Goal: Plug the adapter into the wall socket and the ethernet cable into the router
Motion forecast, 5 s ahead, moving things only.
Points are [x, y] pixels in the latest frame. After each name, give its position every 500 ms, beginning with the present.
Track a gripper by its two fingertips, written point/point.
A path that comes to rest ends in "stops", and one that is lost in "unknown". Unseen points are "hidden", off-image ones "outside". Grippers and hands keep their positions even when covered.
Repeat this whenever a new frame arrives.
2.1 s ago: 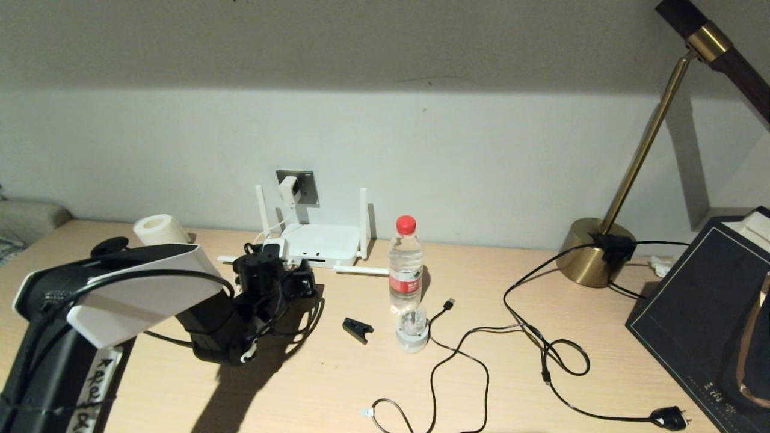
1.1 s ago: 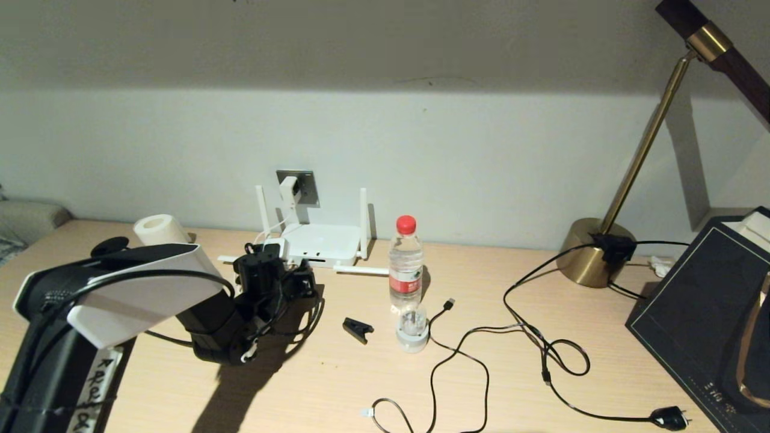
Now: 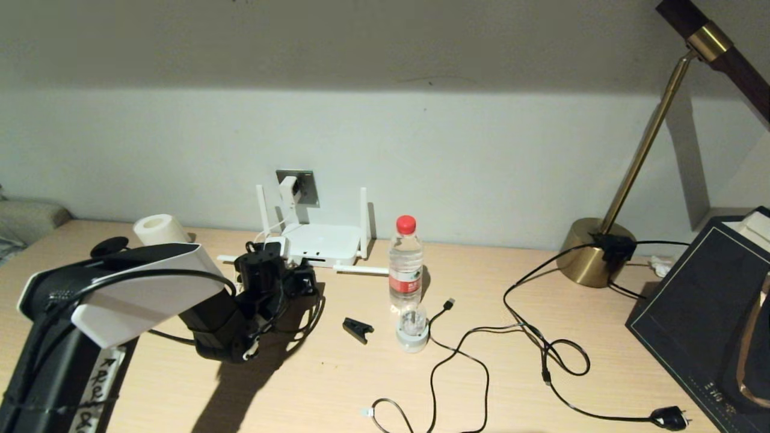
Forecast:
robot's left gripper: [308, 265]/[311, 265] [309, 267]/[311, 267] [308, 267]/[311, 267] [311, 265]/[314, 266] [312, 265]/[314, 265] [312, 265]/[315, 265] [303, 263]/[326, 266] [297, 266]/[332, 271] [294, 257]/[334, 263] [297, 238]/[318, 242] [229, 192]/[230, 192]

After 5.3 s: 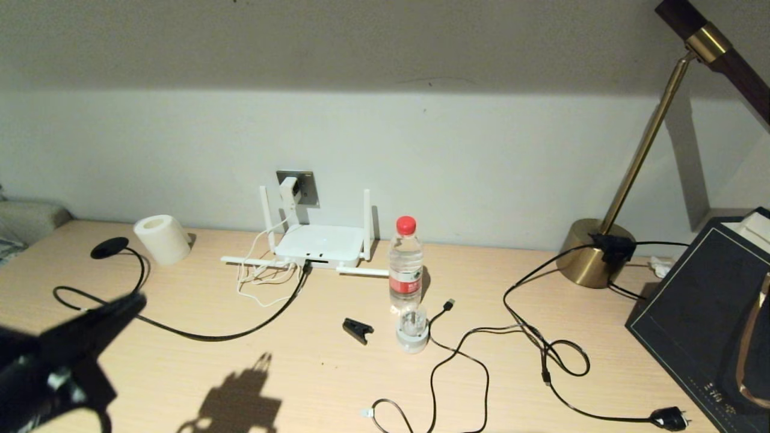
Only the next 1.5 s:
robot's left gripper: [141, 287]/[143, 287] outside outside outside

